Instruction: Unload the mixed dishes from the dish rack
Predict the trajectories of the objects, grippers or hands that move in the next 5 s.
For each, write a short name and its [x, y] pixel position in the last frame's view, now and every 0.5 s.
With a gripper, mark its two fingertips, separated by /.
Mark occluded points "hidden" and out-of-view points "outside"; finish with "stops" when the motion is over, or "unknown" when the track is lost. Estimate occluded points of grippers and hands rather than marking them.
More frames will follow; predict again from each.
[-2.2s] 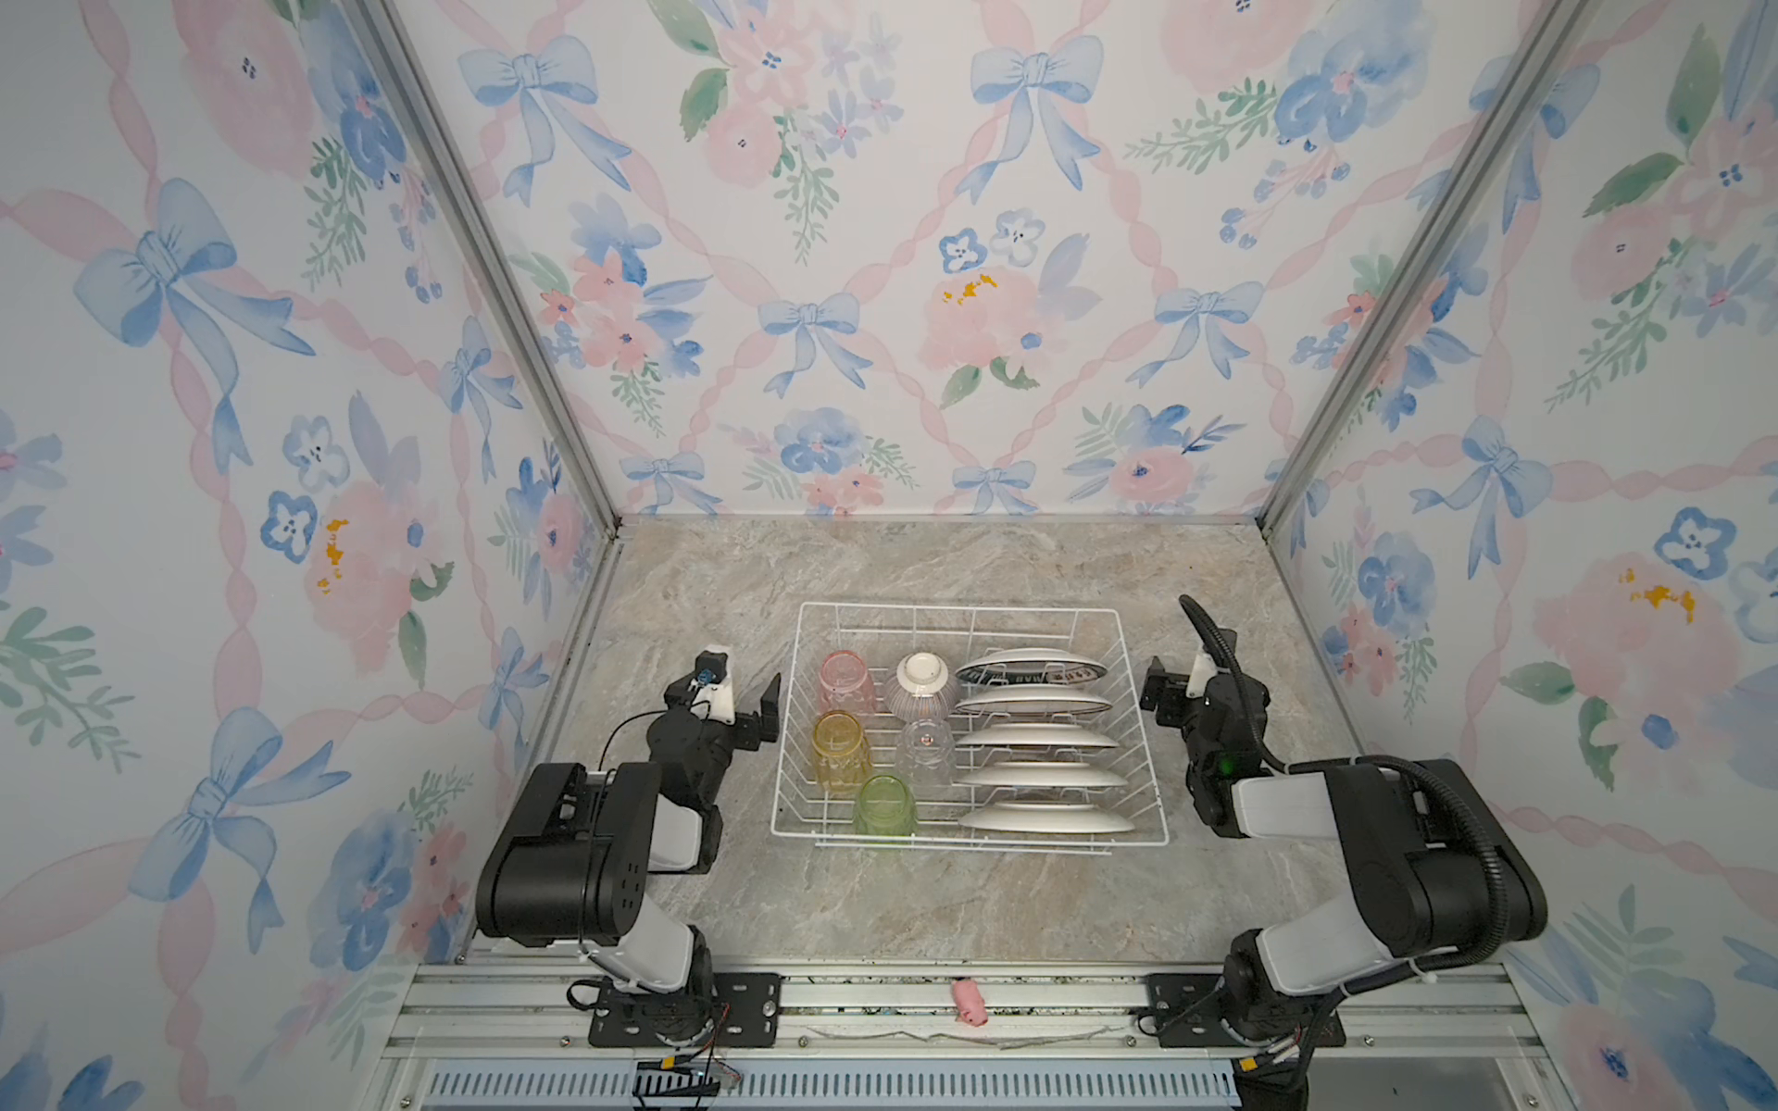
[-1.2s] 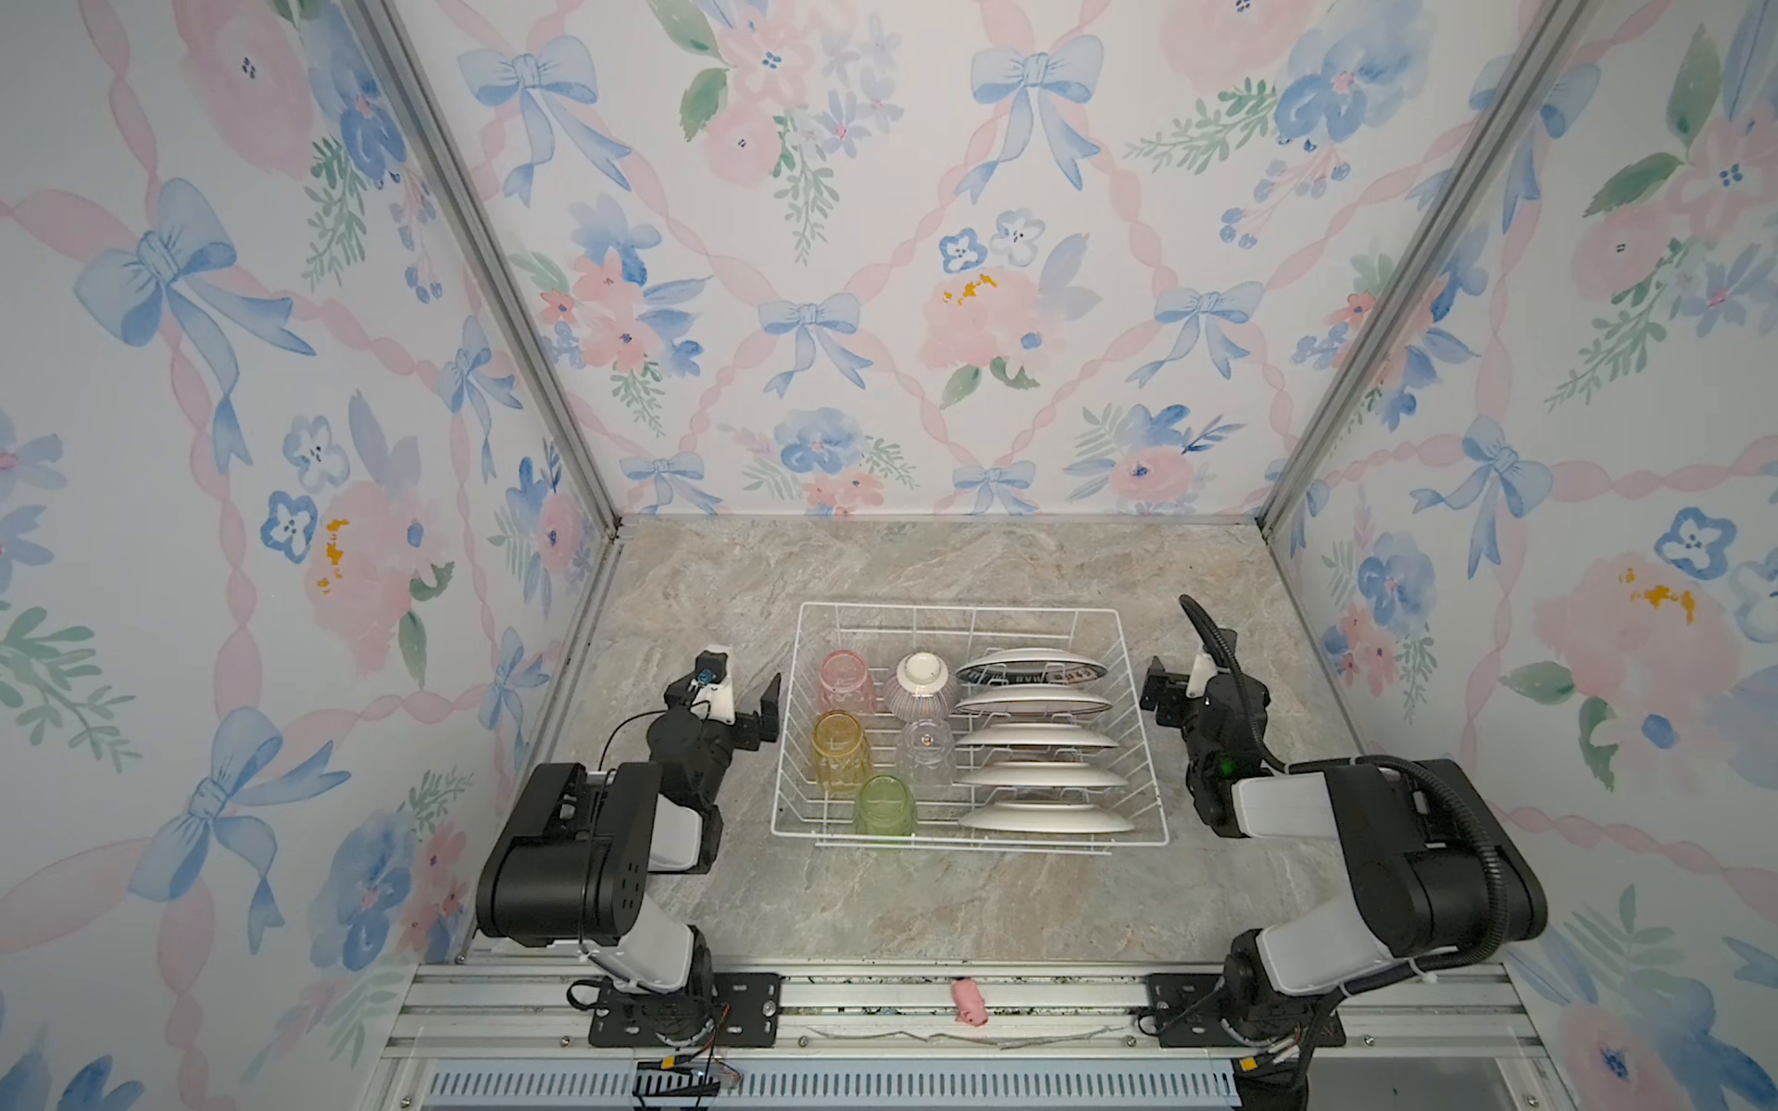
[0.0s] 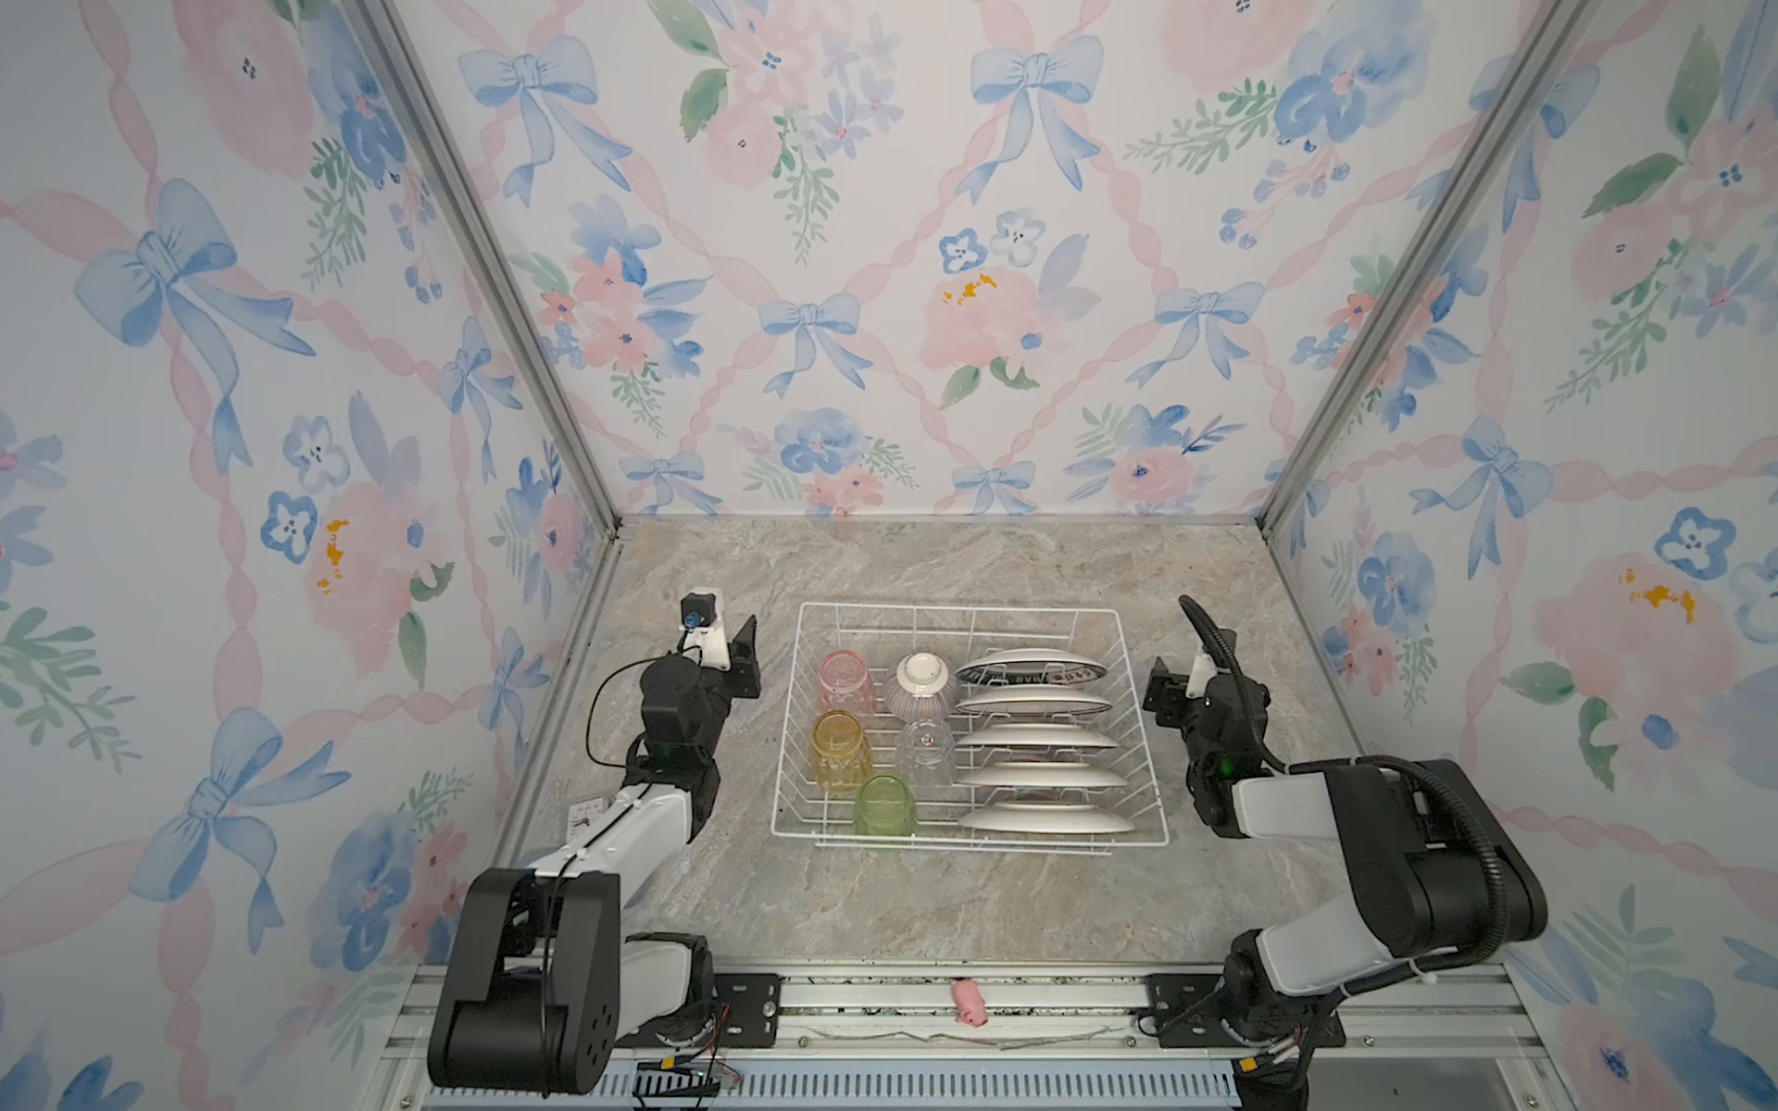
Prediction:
robot's left gripper: [724, 619]/[752, 621] [862, 499]/[871, 502] [960, 555]/[961, 556] [999, 586]/[1000, 586] [1074, 600]/[1075, 601] [1037, 632]/[1039, 633] [1048, 641]/[1050, 644] [1044, 671]/[1053, 687] [1052, 649]/[1062, 670] [1037, 632]/[1048, 653] [1037, 649]/[1046, 670]
robot's right gripper: [1161, 661]/[1221, 669] [1236, 550]/[1269, 556] [1196, 581]/[1230, 586] [1146, 616]/[1173, 617] [1122, 652]/[1150, 650] [1144, 666]/[1151, 665] [1144, 673]/[1145, 673] [1148, 672]/[1166, 672] [1139, 671]/[1164, 671] stops

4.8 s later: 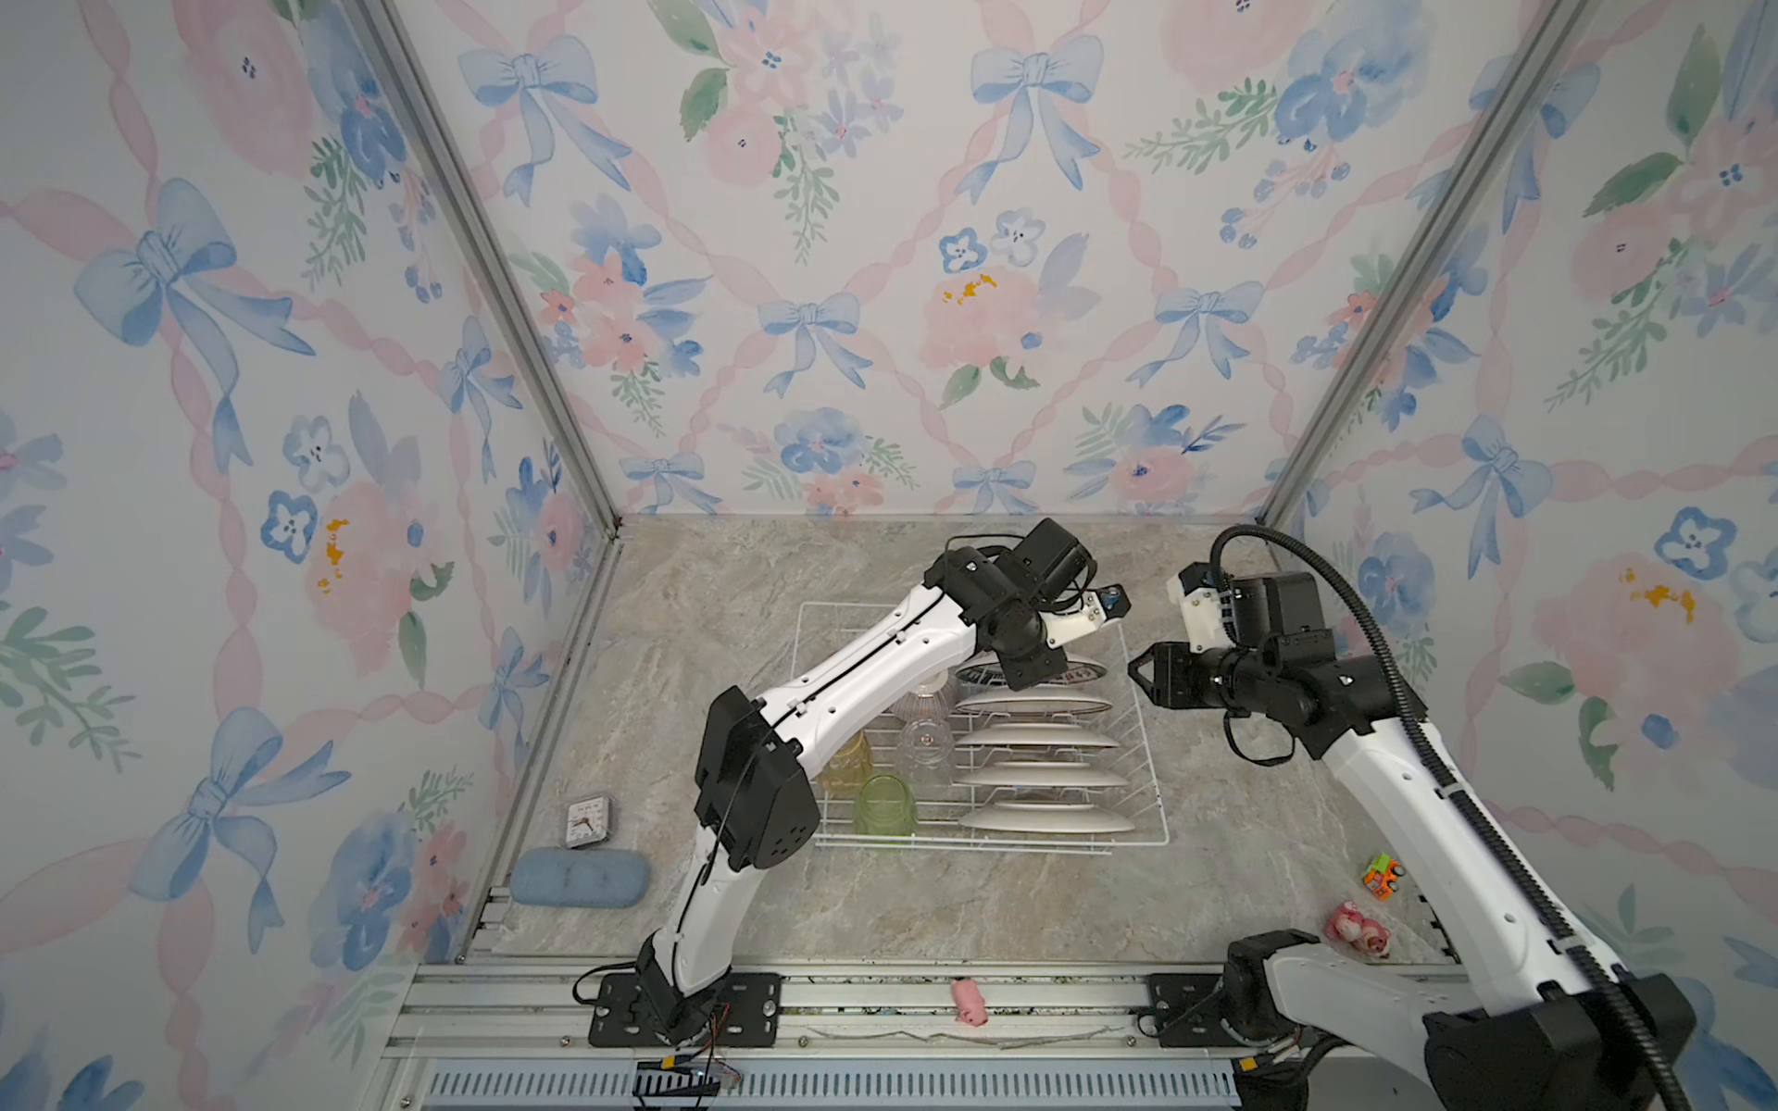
white plate with dark green rim: [1031, 669] [1031, 667] [1031, 664] [1031, 658] [1031, 655] [1033, 654] [1041, 636] [1046, 618] [1034, 620] [1023, 622] [1012, 620]
robot's left gripper: [1039, 647]/[1048, 668] [1036, 650]/[1044, 671] [1040, 639]/[1043, 649] [1037, 627]/[1038, 632] [1033, 621]/[1033, 623] [1027, 620]/[1027, 622] [1021, 597]/[1021, 598] [1022, 580]/[1022, 582] [1009, 569]/[1010, 570] [1008, 570]/[1009, 572] [990, 570]/[990, 571]
robot's right gripper: [1131, 669]/[1160, 669] [1131, 669]/[1161, 670] [1133, 672]/[1162, 673] [1131, 676]/[1161, 677] [1132, 677]/[1161, 677] [1133, 676]/[1157, 677] [1134, 670]/[1155, 671] [1130, 665]/[1150, 665] [1139, 654]/[1156, 658] [1125, 642]/[1140, 646] [1097, 633]/[1110, 635]

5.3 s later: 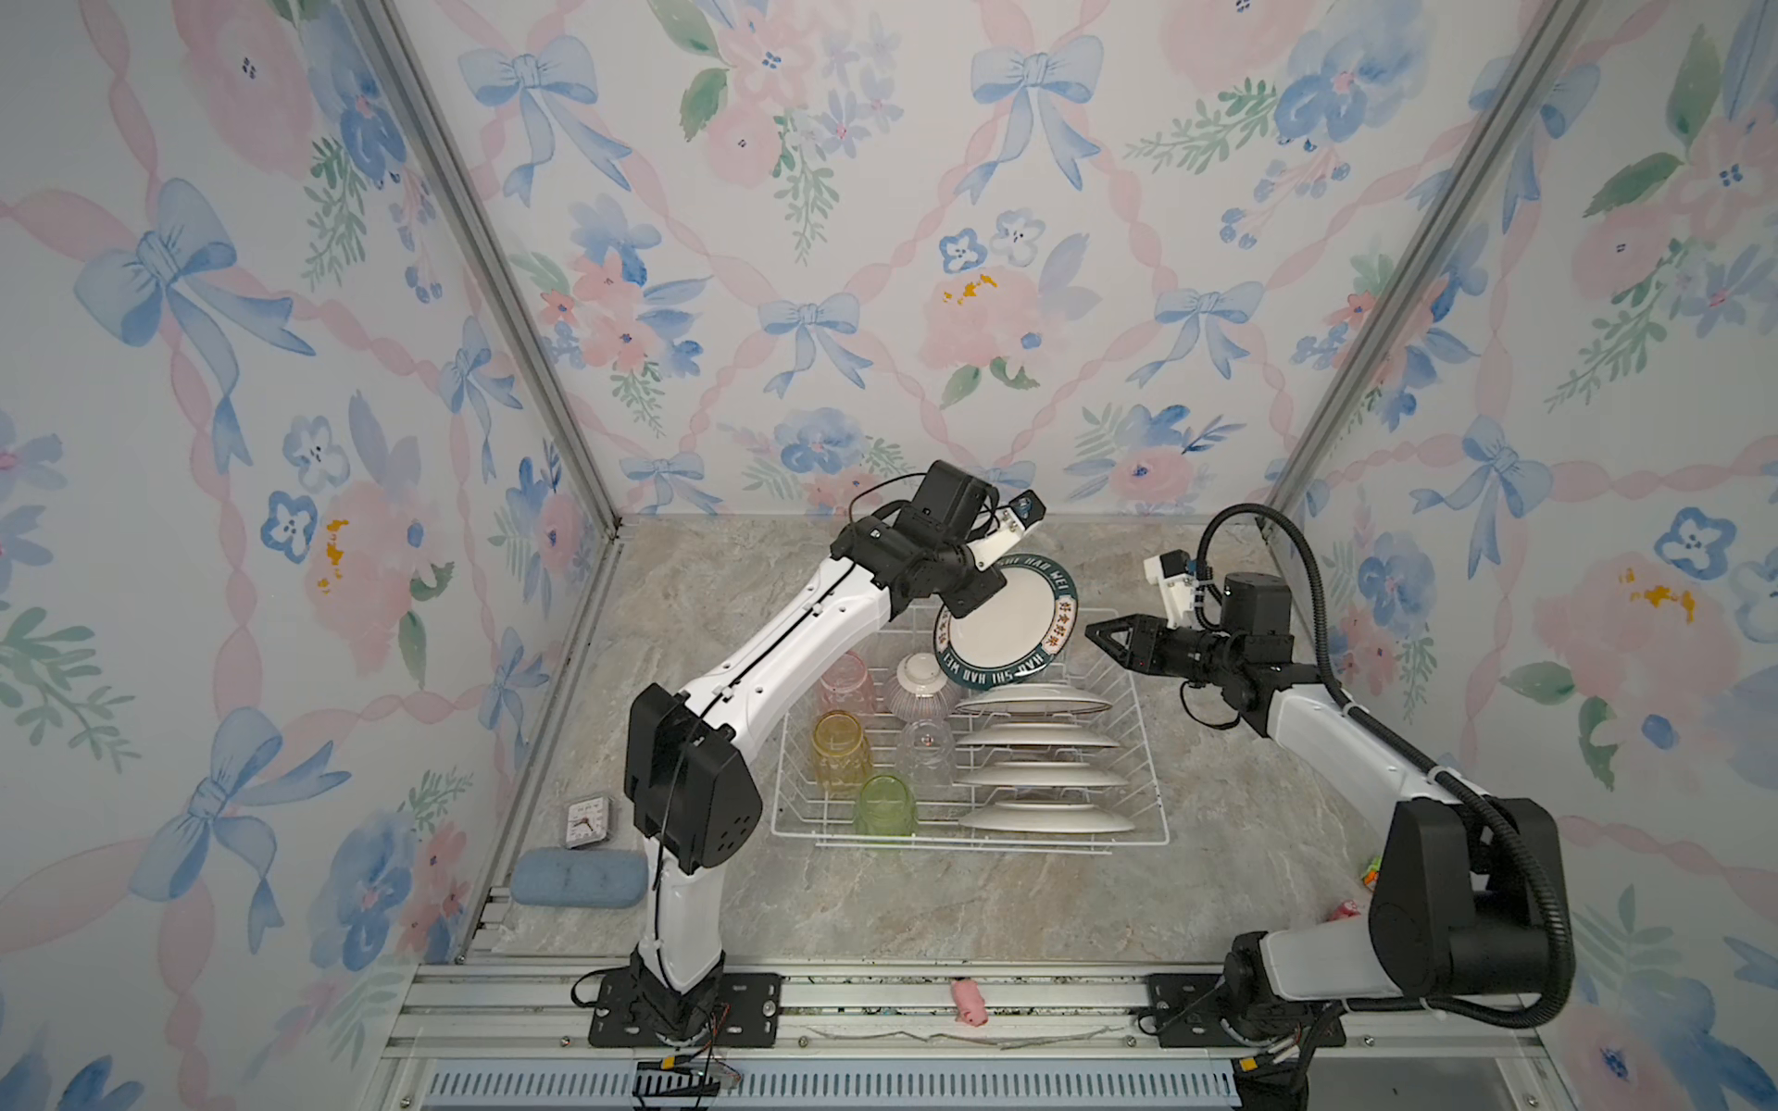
white plate with dark green rim: [1006, 619] [1002, 617] [997, 614] [993, 605] [989, 596] [990, 587] [1009, 590] [1100, 578] [1270, 611] [1225, 672] [1209, 672]
robot's left gripper: [984, 568]/[985, 569] [979, 566]/[980, 567] [968, 562]/[969, 563] [953, 560]/[954, 561] [948, 546]/[952, 550] [948, 533]/[963, 548] [947, 510]/[968, 529] [928, 497]/[953, 518] [916, 612]/[942, 633] [922, 616]/[949, 637] [940, 621]/[967, 643]
robot's right gripper: [1088, 630]/[1100, 632] [1065, 617]/[1077, 619] [1046, 617]/[1054, 618] [1042, 615]/[1043, 615] [1041, 599]/[1042, 599] [1048, 577]/[1049, 578] [1079, 571]/[1081, 572] [1142, 575]/[1144, 576] [1331, 639]/[1333, 641] [1281, 699]/[1283, 701] [1262, 697]/[1264, 699]

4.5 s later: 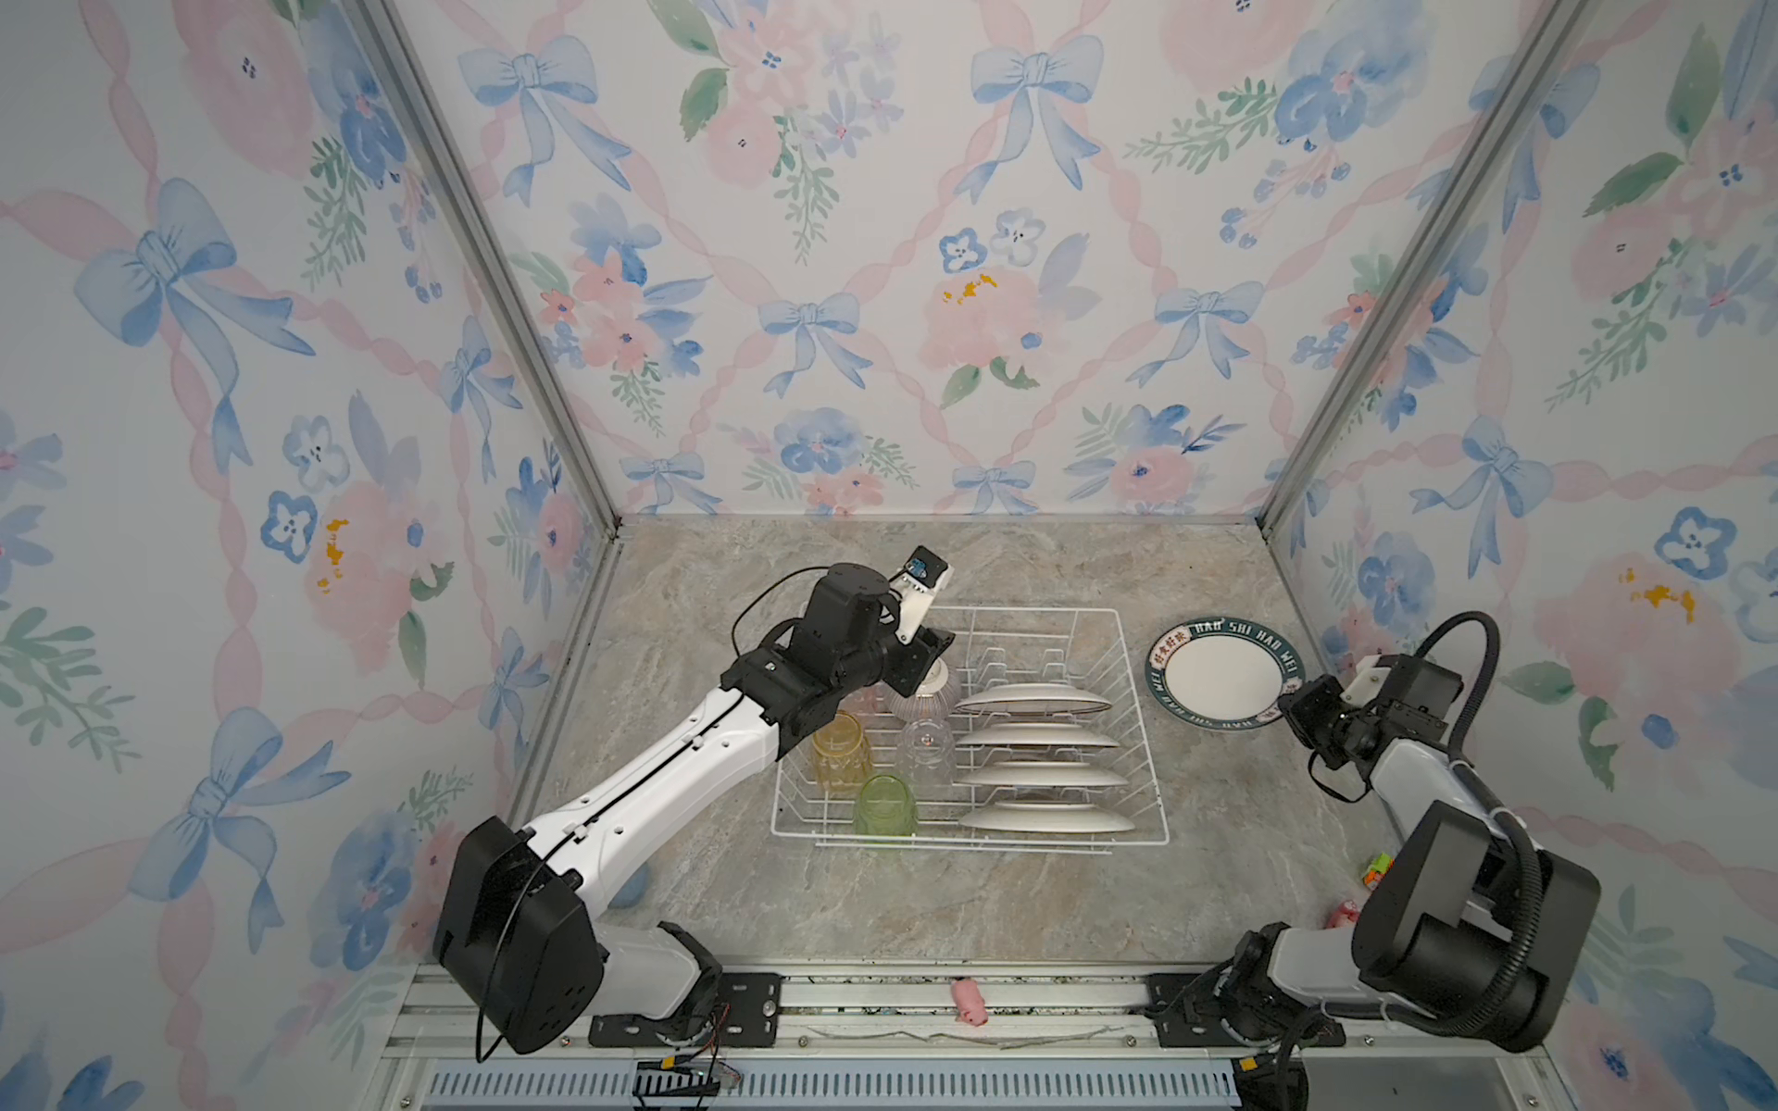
white plate with red characters: [1034, 700] [1034, 700] [1034, 700] [1034, 700] [1034, 700] [1034, 700] [1032, 697] [1029, 692] [1031, 684] [1038, 672] [1046, 660]
robot's left gripper: [921, 616]/[949, 637] [940, 621]/[967, 643] [958, 619]/[985, 642] [982, 632]/[1007, 663] [1033, 657]/[1048, 698] [1044, 668]/[1053, 706] [1041, 668]/[1044, 688] [1028, 656]/[1028, 657] [1028, 653]/[1028, 655] [1027, 643]/[1028, 645] [1038, 641]/[1038, 643]
robot's right gripper: [1281, 699]/[1283, 701] [1262, 697]/[1264, 699] [1246, 698]/[1249, 703] [1251, 695]/[1274, 723] [1245, 640]/[1282, 665] [1234, 635]/[1275, 659] [1238, 635]/[1279, 660] [1239, 641]/[1280, 666] [1238, 644]/[1279, 669] [1239, 641]/[1278, 665] [1225, 636]/[1259, 655]

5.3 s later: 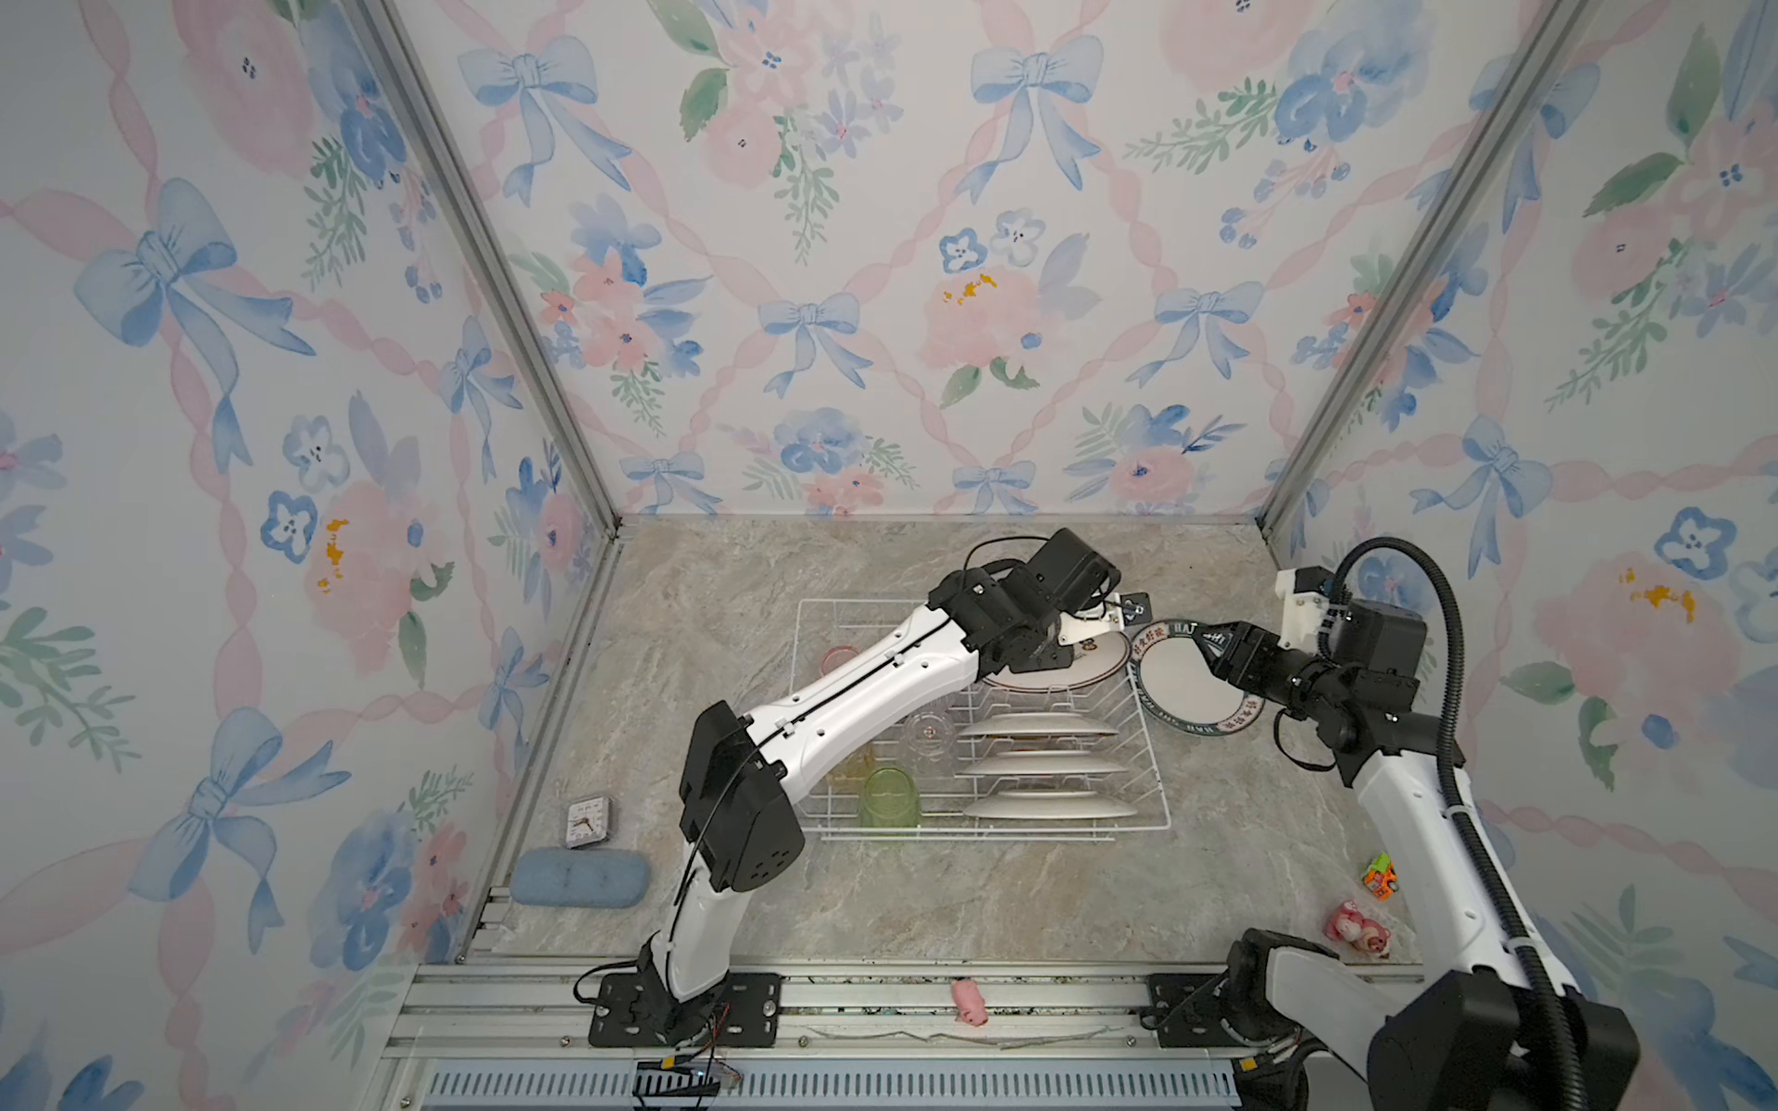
white plate with red characters: [1050, 653] [1052, 647] [1055, 641] [1055, 634] [1054, 625] [1053, 617] [1089, 605] [1247, 597] [1241, 637] [1214, 652] [1202, 663]
robot's left gripper: [1048, 618]/[1049, 620] [1042, 603]/[1042, 605] [1037, 594]/[1037, 596] [1035, 576]/[1036, 578] [1030, 549]/[1031, 551] [1031, 550]/[1032, 553] [1002, 542]/[1021, 575] [982, 594]/[1004, 632] [992, 609]/[1013, 649] [997, 616]/[1018, 659] [1003, 620]/[1024, 665]
robot's right gripper: [1195, 632]/[1225, 644] [1137, 638]/[1159, 640] [1122, 647]/[1140, 647] [1100, 637]/[1113, 634] [1096, 628]/[1097, 627] [1103, 632]/[1104, 631] [1138, 630]/[1139, 630] [1279, 637]/[1281, 639] [1266, 684]/[1267, 686] [1236, 689]/[1237, 692] [1230, 696]/[1231, 698]

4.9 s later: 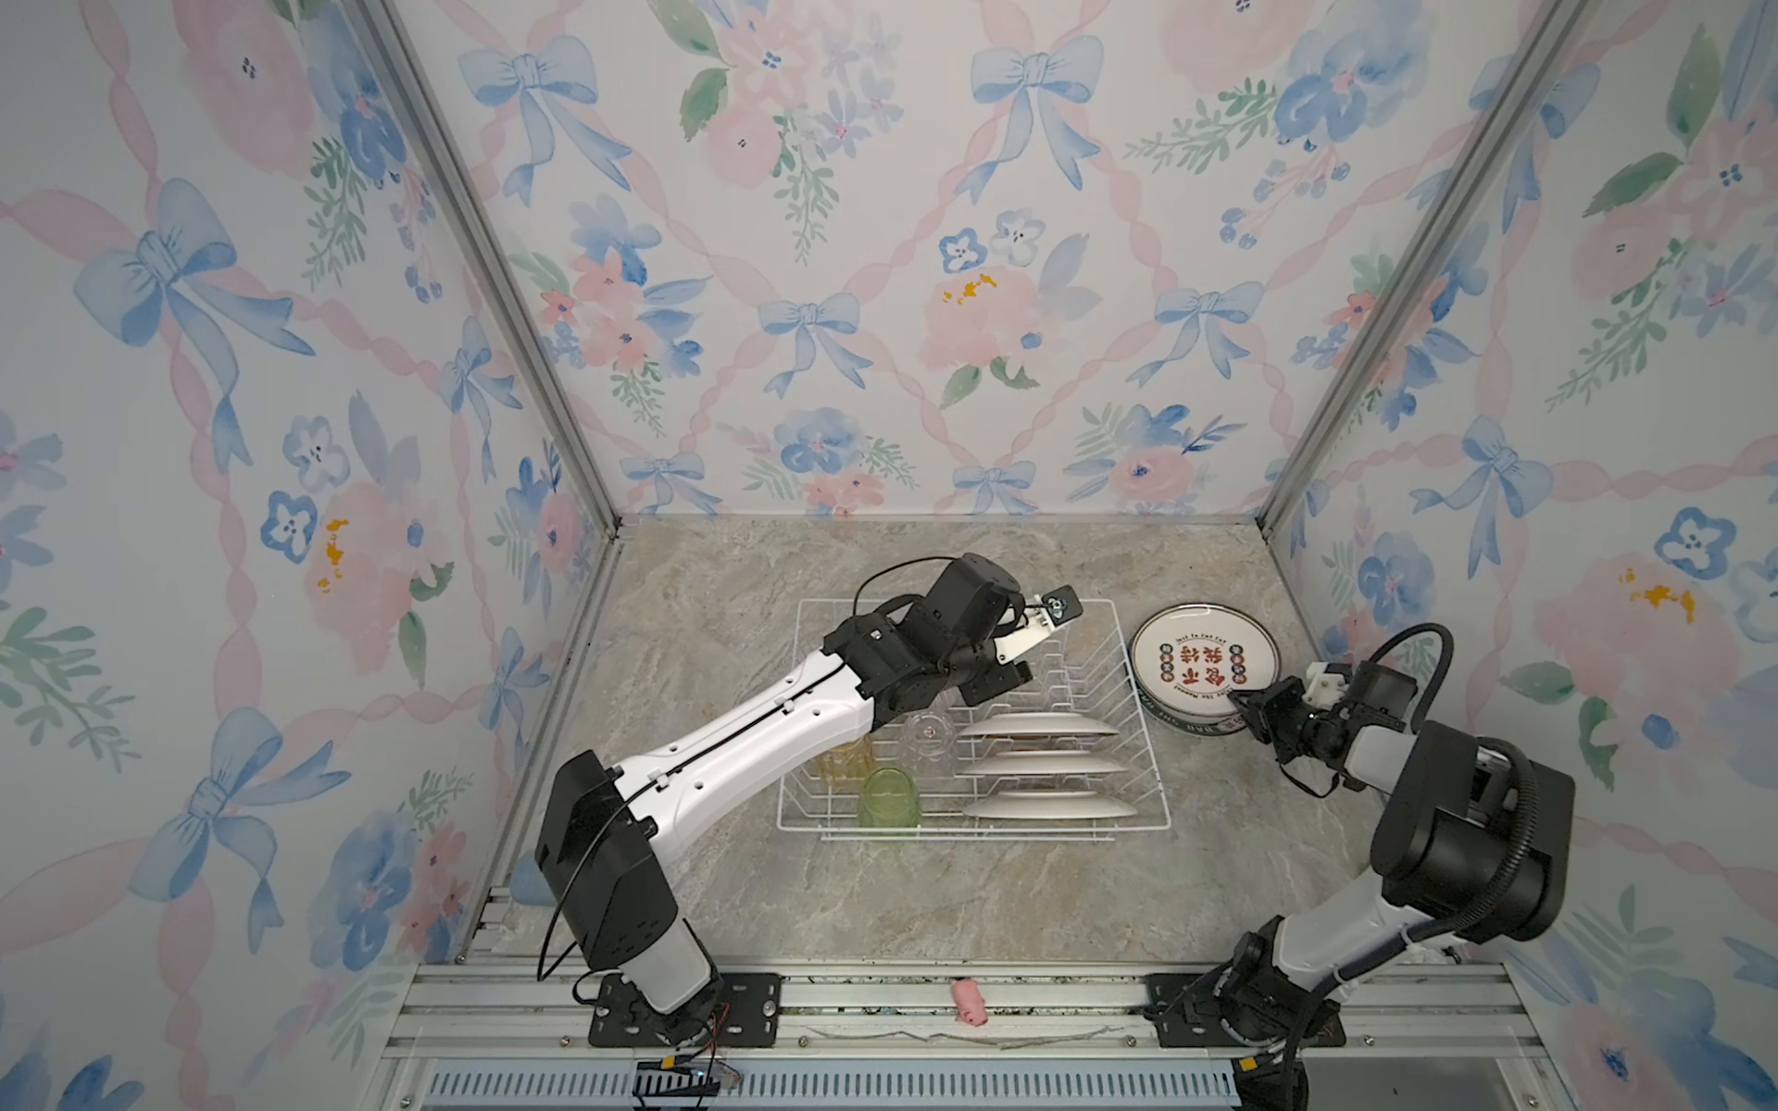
robot's left gripper: [1001, 618]/[1023, 663] [1003, 625]/[1025, 670] [1001, 635]/[1022, 681] [1002, 643]/[1023, 691] [1008, 647]/[1029, 695] [1025, 673]/[1042, 723] [1036, 677]/[1049, 725] [1049, 689]/[1056, 729] [1047, 706]/[1051, 730] [1046, 692]/[1048, 707] [1040, 680]/[1041, 682]
robot's right gripper: [1230, 695]/[1231, 697] [1222, 703]/[1227, 713] [1222, 698]/[1235, 721] [1225, 710]/[1244, 736] [1256, 683]/[1286, 710] [1184, 659]/[1224, 672] [1165, 664]/[1205, 675] stops

